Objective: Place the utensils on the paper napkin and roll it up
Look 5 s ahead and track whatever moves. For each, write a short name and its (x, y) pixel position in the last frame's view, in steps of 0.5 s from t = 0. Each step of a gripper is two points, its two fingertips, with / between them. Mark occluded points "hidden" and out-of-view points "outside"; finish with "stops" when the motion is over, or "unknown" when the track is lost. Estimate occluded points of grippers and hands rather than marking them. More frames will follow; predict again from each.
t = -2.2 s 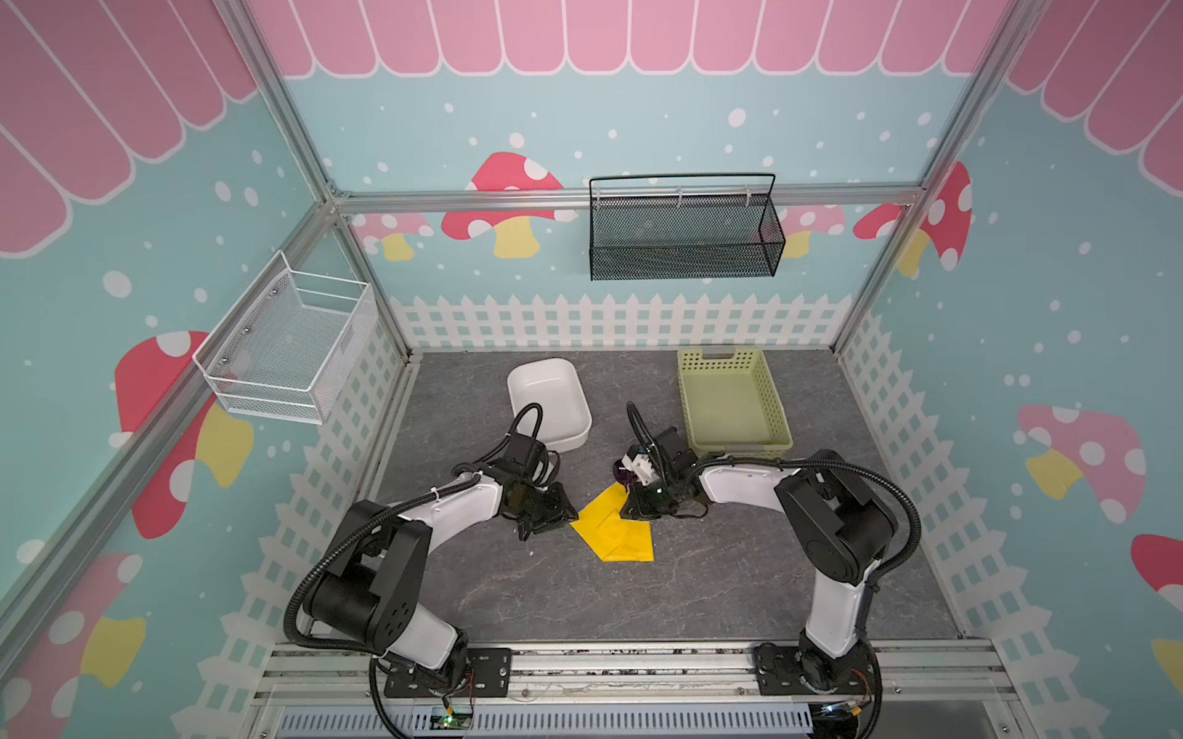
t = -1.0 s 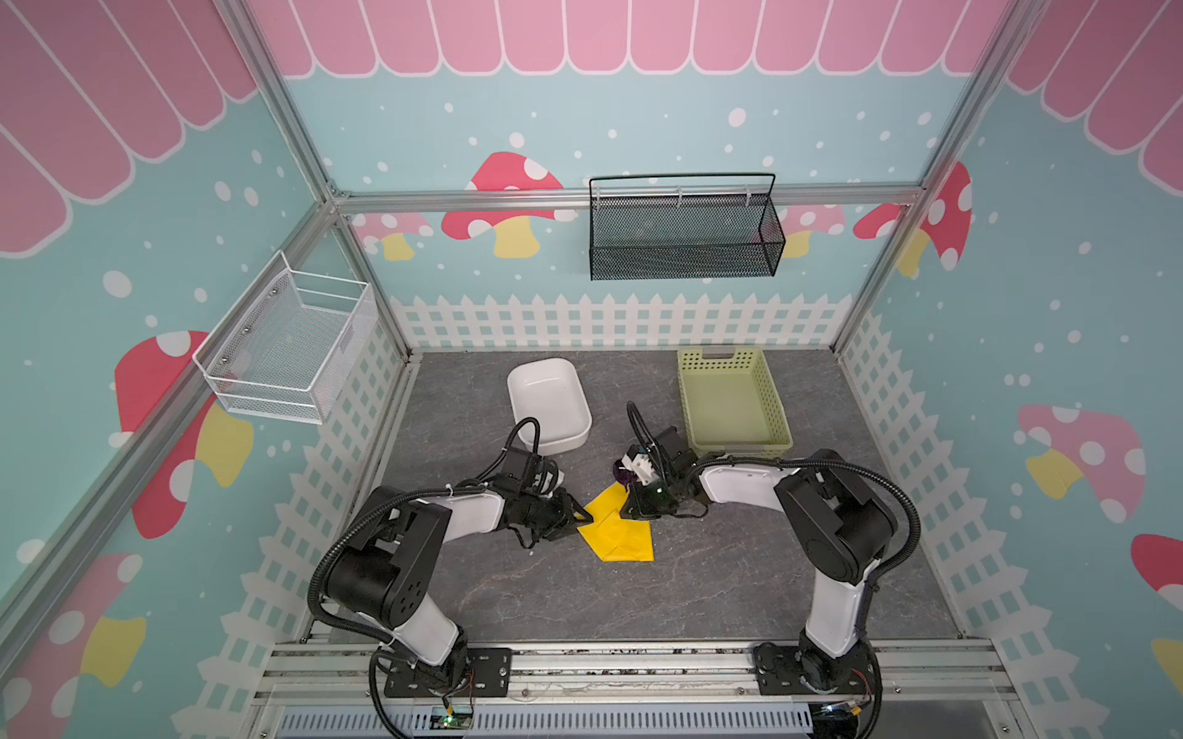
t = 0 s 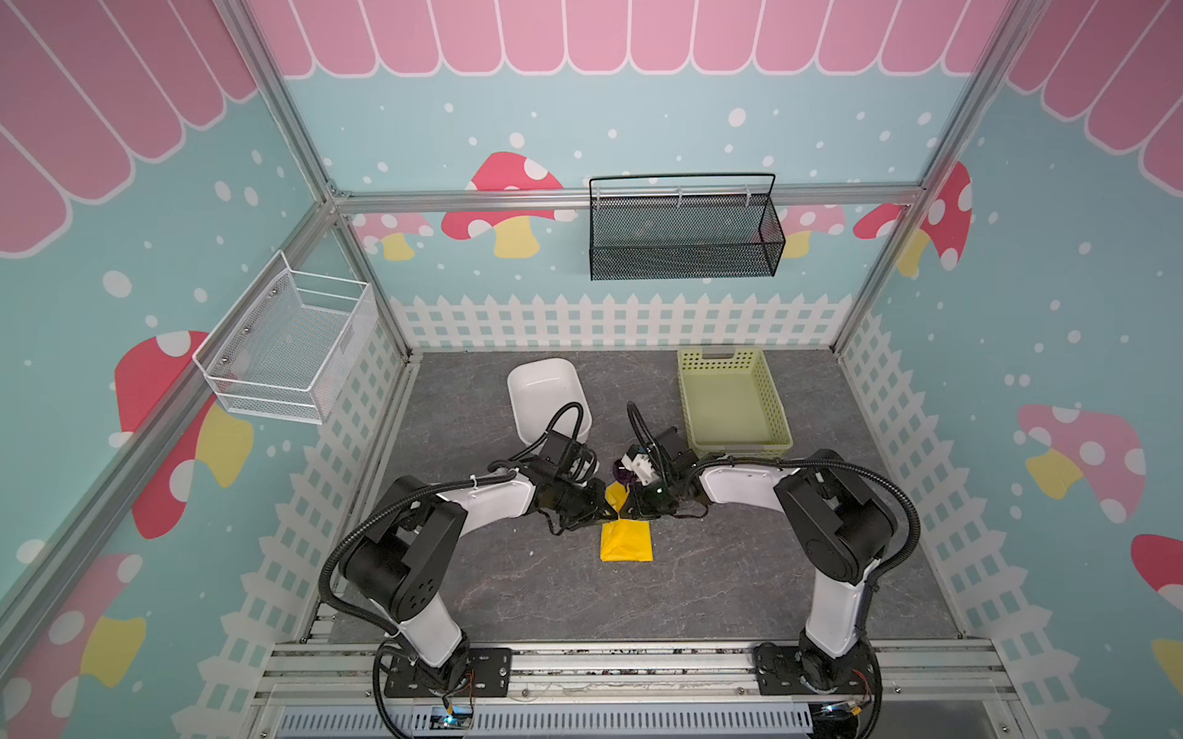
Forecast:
robot's left gripper: (616, 518)/(616, 518) (623, 530)/(623, 530) (624, 530)/(624, 530) (623, 530)/(624, 530) (623, 530)/(624, 530) (630, 515)/(630, 515) (647, 512)/(647, 512) (653, 512)/(653, 512) (655, 514)/(655, 514) (665, 520)/(665, 520) (664, 525)/(664, 524)
robot's right gripper: (622, 513)/(622, 513) (623, 513)/(623, 513) (638, 528)/(638, 528) (642, 554)/(642, 554) (636, 552)/(636, 552) (636, 552)/(636, 552) (636, 552)/(636, 552) (640, 548)/(640, 548) (645, 550)/(645, 550) stops

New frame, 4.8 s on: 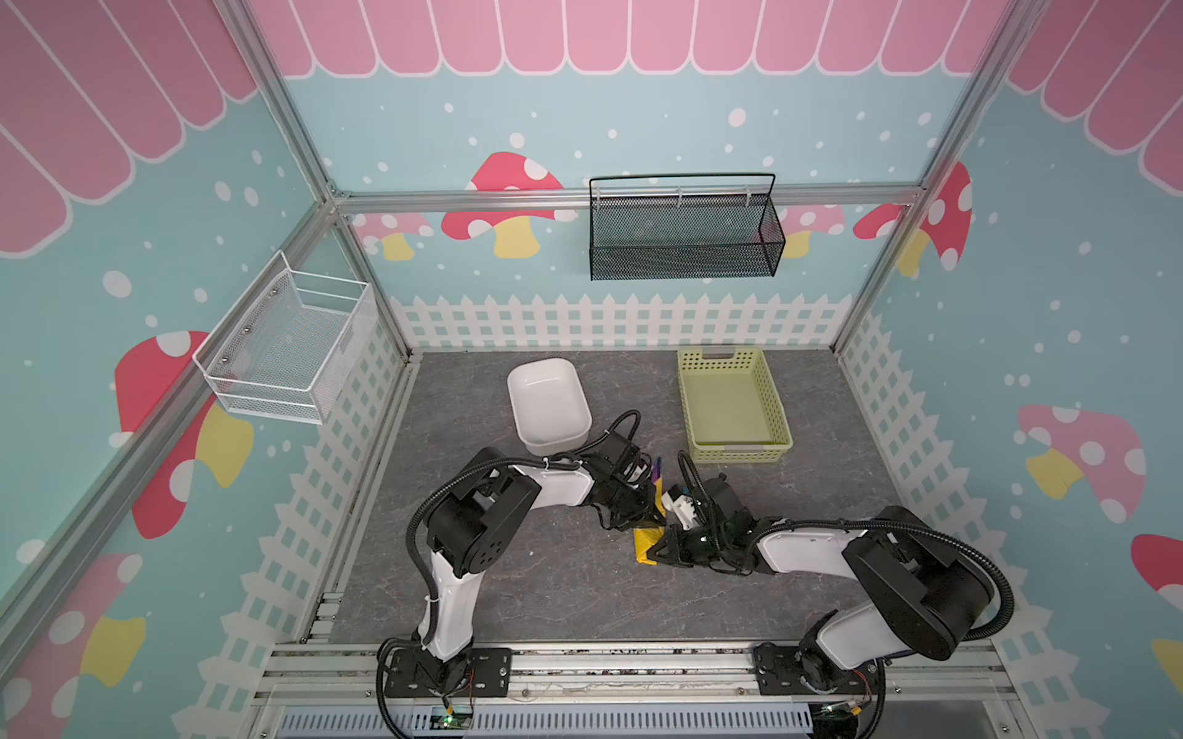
purple knife: (653, 506) (645, 504) (628, 501) (628, 501) (628, 501) hidden hidden hidden hidden hidden hidden
robot's left gripper: (665, 525)/(665, 525) (656, 521)/(656, 521) (640, 513)/(640, 513) (640, 513)/(640, 512) (642, 513)/(642, 513) (650, 519)/(650, 518) (658, 522)/(658, 522) stops
robot's right gripper: (647, 554)/(647, 554) (653, 550)/(653, 550) (641, 547)/(641, 547) (629, 543)/(629, 543) (626, 543)/(626, 543) (626, 544)/(627, 544) (631, 543)/(631, 543) (641, 533)/(646, 538) (633, 532)/(639, 537) (642, 543)/(642, 543) (646, 553)/(646, 553)

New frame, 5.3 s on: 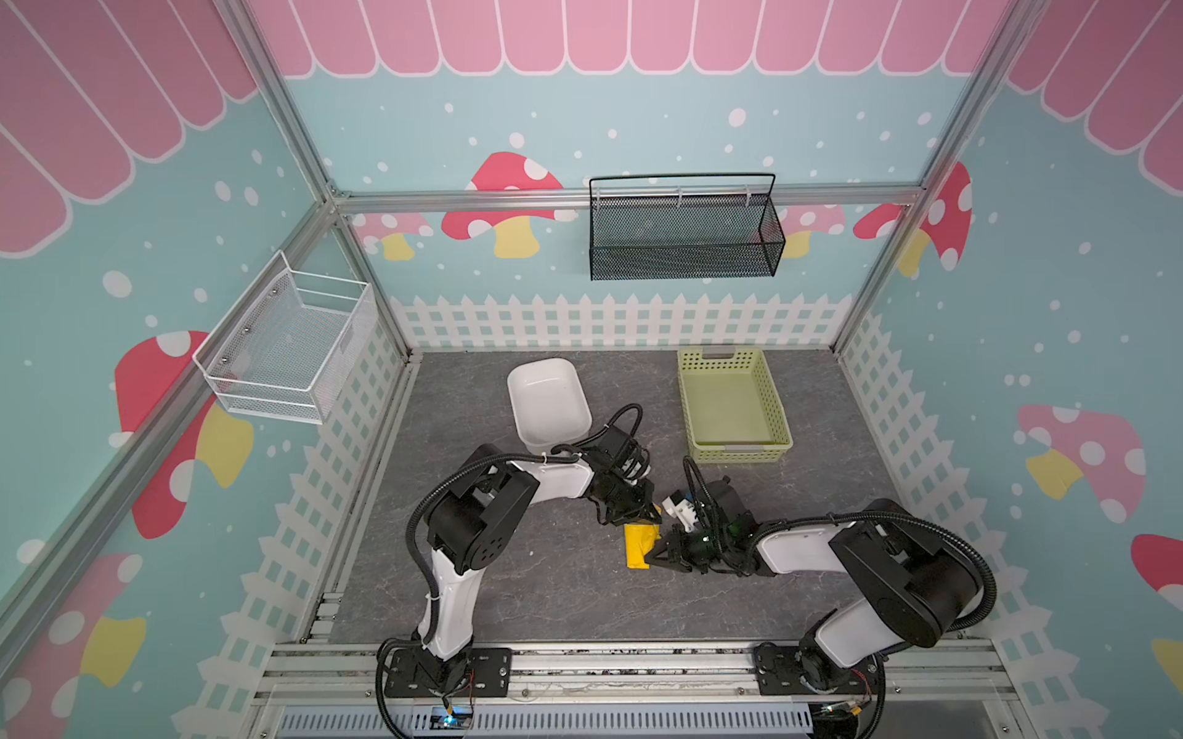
robot's left gripper: (659, 521)/(659, 521) (664, 521)/(664, 521) (670, 526)/(670, 525) (674, 526)/(674, 526) (674, 526)/(674, 526) (673, 524)/(675, 523) (653, 493)/(662, 490) (646, 508)/(651, 507) (657, 501)/(661, 500) (662, 485)/(666, 485) (654, 490)/(658, 490)

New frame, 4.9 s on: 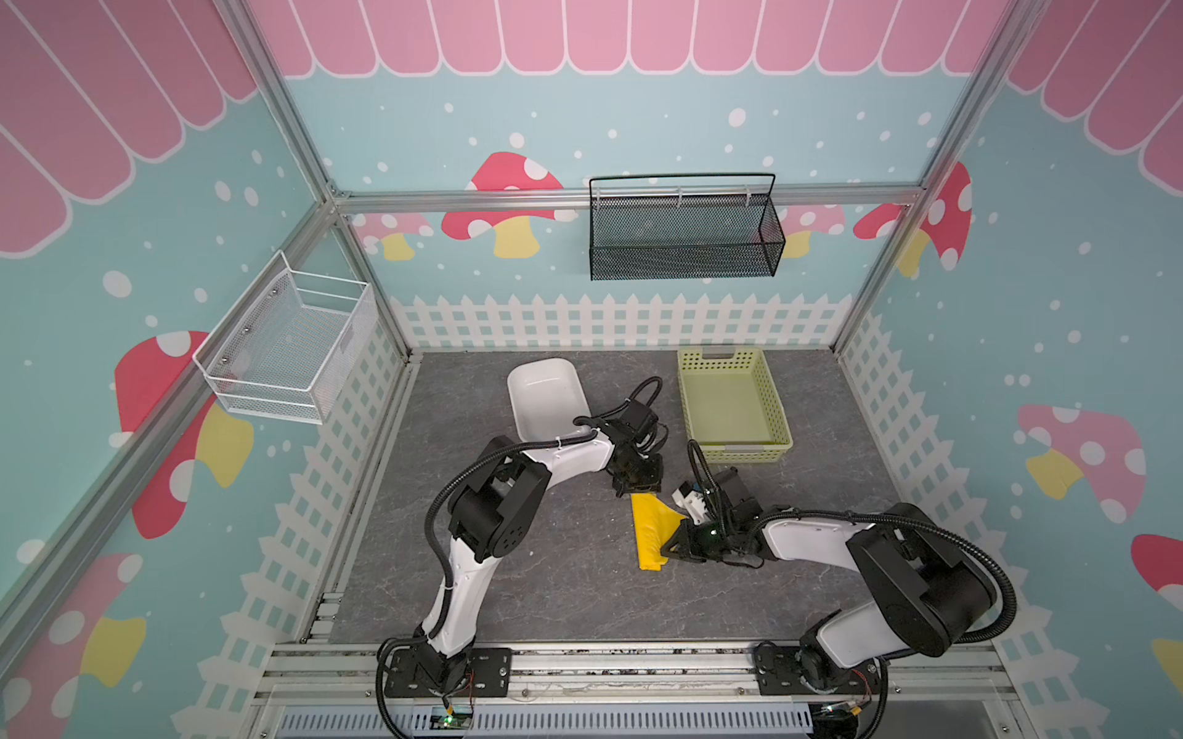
robot's left gripper: (655, 490)/(659, 489) (643, 495)/(646, 495) (633, 499)/(636, 498) (628, 494)/(631, 494) (630, 520)/(633, 520) (632, 524)/(635, 524) (634, 524)/(637, 524) (634, 524)/(637, 524) (635, 523)/(637, 523) (646, 502)/(649, 502) (640, 514)/(640, 514)

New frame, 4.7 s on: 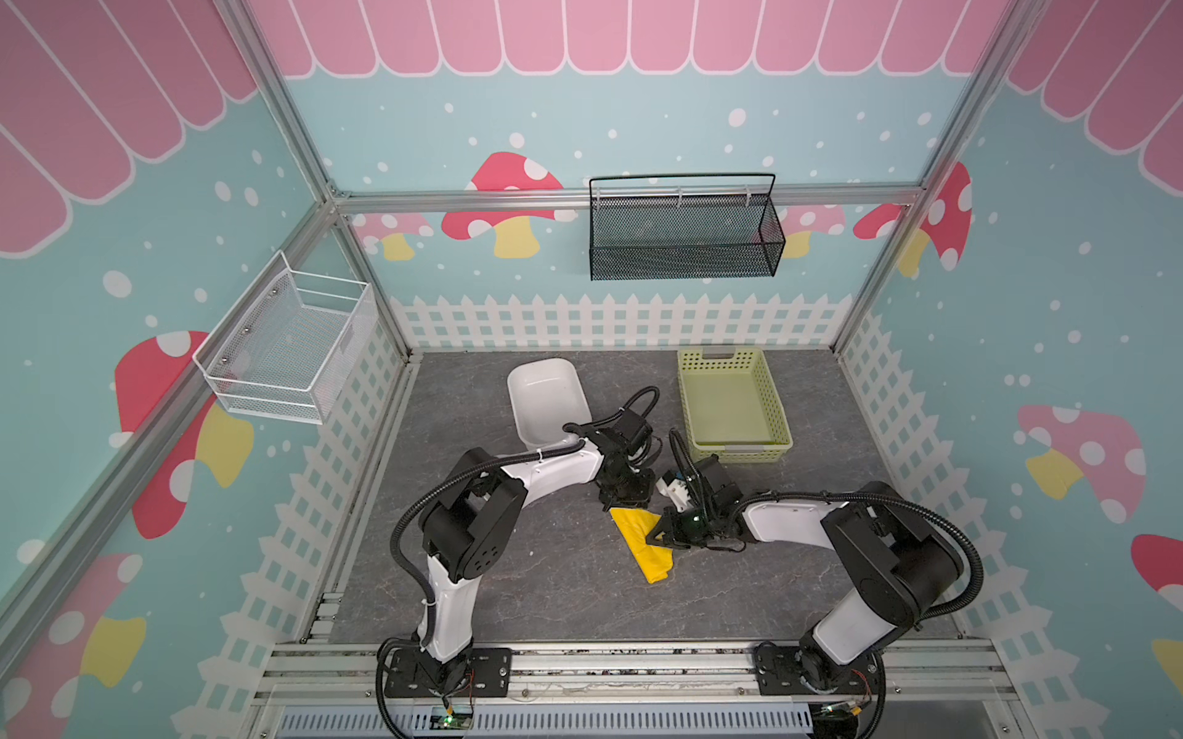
robot's right gripper: (647, 539)/(647, 539) (647, 539)/(648, 540) (652, 546)/(653, 546) (652, 560)/(652, 560) (645, 547)/(645, 547) (639, 533)/(639, 533) (644, 556)/(647, 558) (646, 567)/(650, 569) stops

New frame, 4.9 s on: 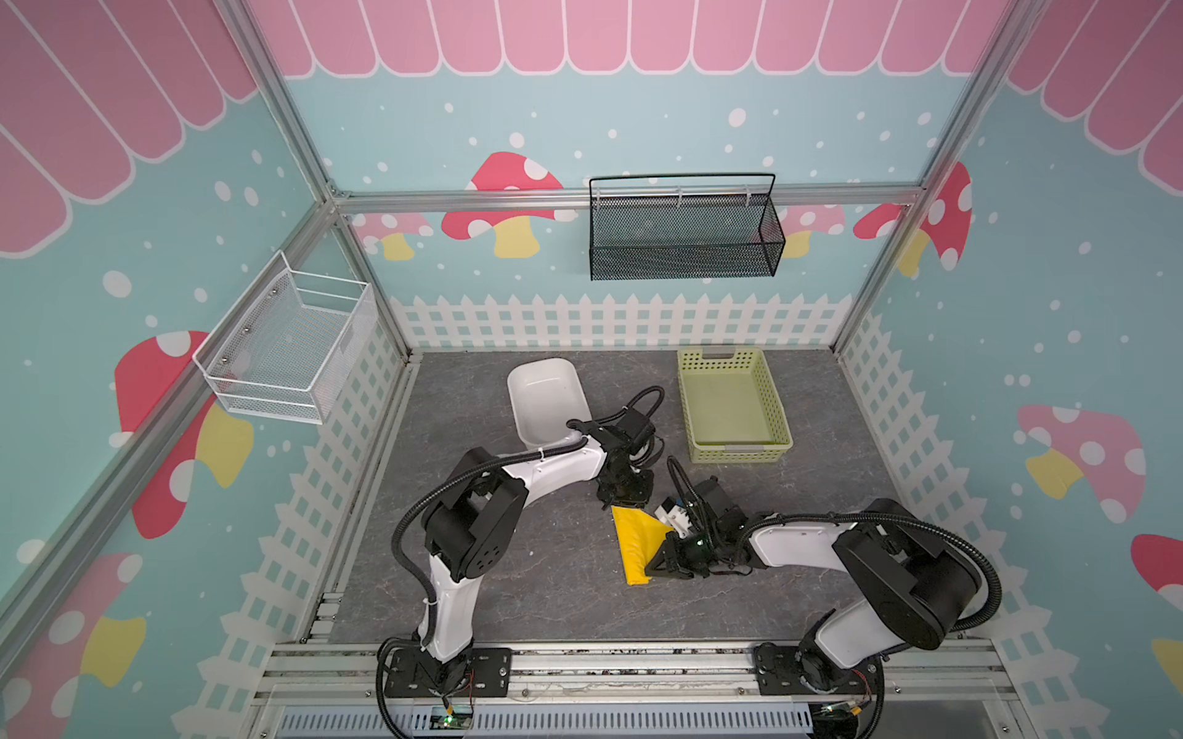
robot's left gripper: (640, 505)/(643, 505) (622, 516)/(633, 515) (616, 560)/(630, 554) (628, 579)/(641, 571) (631, 580)/(636, 576) (632, 577)/(633, 577) (636, 570)/(636, 570) stops

